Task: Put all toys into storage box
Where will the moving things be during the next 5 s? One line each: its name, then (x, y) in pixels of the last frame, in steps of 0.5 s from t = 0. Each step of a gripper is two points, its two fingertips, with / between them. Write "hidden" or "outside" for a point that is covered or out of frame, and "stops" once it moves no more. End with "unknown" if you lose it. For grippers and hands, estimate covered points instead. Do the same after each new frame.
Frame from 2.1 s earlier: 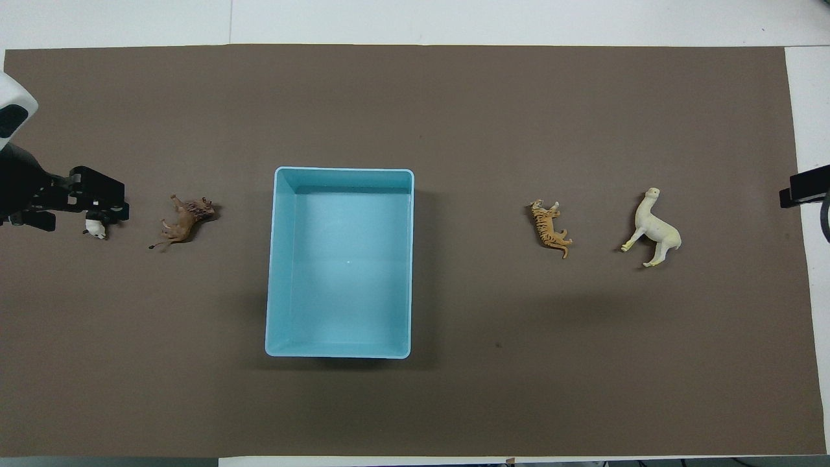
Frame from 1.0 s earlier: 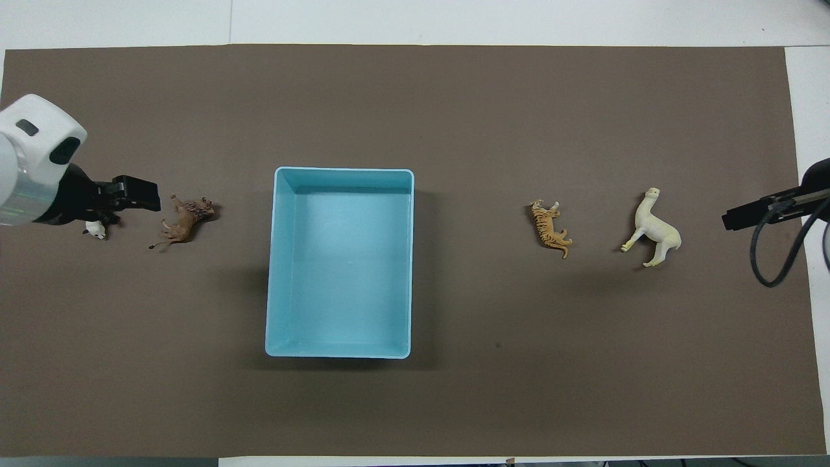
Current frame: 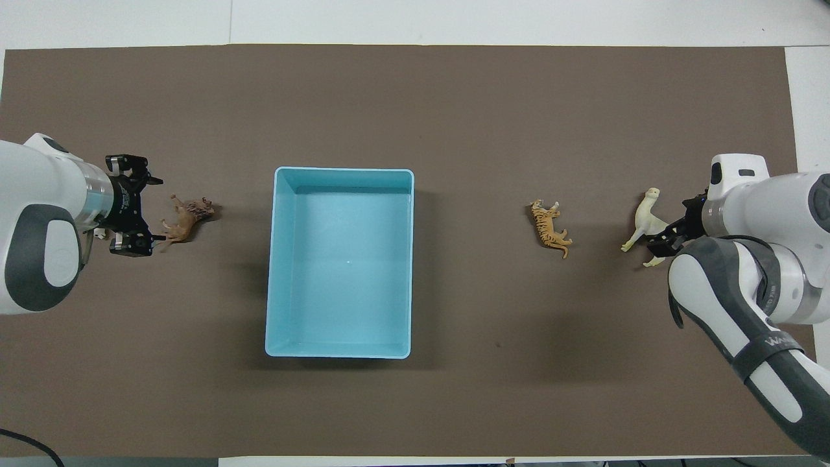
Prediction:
brown toy lion: (187, 221) (187, 221) (187, 221) (187, 221) (187, 221) hidden hidden (337, 253) (337, 253) hidden hidden
cream toy llama: (654, 230) (654, 230) (654, 227) (654, 223) (667, 204) (685, 190) (694, 179) (648, 183) (545, 196) hidden (366, 262)
robot's left gripper: (156, 182)/(157, 233) (170, 179)/(192, 219) (183, 184)/(203, 223) (197, 197)/(211, 227) (202, 200)/(209, 217) (249, 181)/(254, 203) (343, 223)/(347, 246) (295, 186)/(304, 240) (137, 132)/(157, 194) (67, 147)/(46, 205) (70, 193)/(15, 213)
robot's right gripper: (685, 205)/(651, 238) (675, 213)/(643, 244) (668, 221)/(642, 246) (659, 228)/(645, 241) (684, 197)/(667, 210) (727, 183)/(704, 195) (707, 183)/(683, 194) (688, 185)/(663, 194) (483, 218)/(457, 224) (363, 246)/(342, 251) (392, 240)/(344, 247)

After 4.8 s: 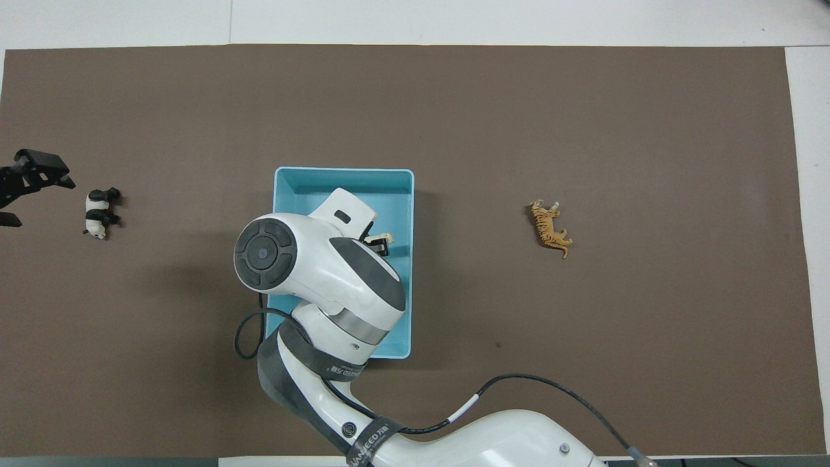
black and white toy panda: (100, 213) (100, 213) (100, 213) (100, 213) (99, 212) (116, 210) (232, 216) (306, 228) (306, 240) stops
orange toy tiger: (550, 227) (550, 227) hidden (550, 227) (550, 227) (551, 224) (556, 208) (545, 195) (525, 191) hidden hidden
robot's left gripper: (66, 180)/(17, 217) (80, 211)/(26, 212) (113, 218)/(66, 216) (118, 216)/(71, 214) (118, 215)/(86, 215) (107, 208)/(79, 209) (232, 204)/(203, 218) (330, 221)/(290, 247) (230, 218)/(175, 242) (127, 249)/(65, 254) (124, 215)/(62, 219)
robot's right gripper: (374, 251)/(341, 257) (465, 187)/(408, 190) (559, 170)/(508, 180) (577, 207)/(532, 219) (570, 211)/(526, 223) (553, 214)/(535, 219) (554, 214)/(538, 219) (562, 185)/(542, 190) (467, 210)/(445, 214) (337, 268)/(318, 272) (355, 257)/(308, 264)

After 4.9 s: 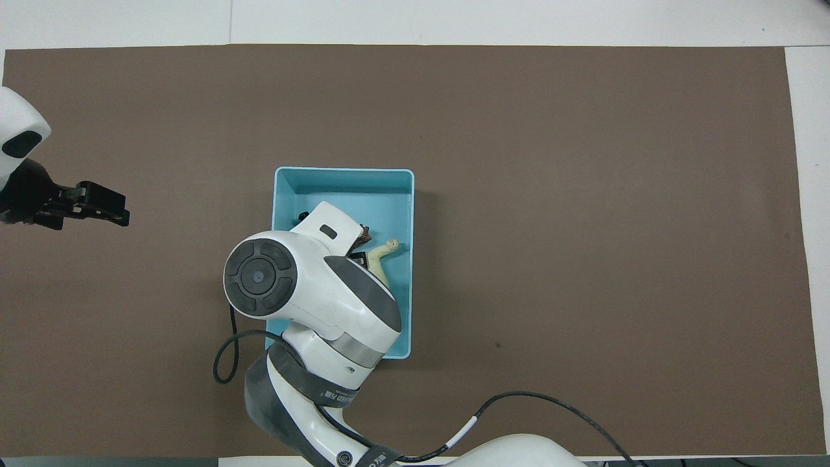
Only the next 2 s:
robot's right gripper: (351, 262)/(309, 268) (484, 166)/(422, 166) (650, 114)/(584, 113) outside/(755, 161) outside/(764, 198)

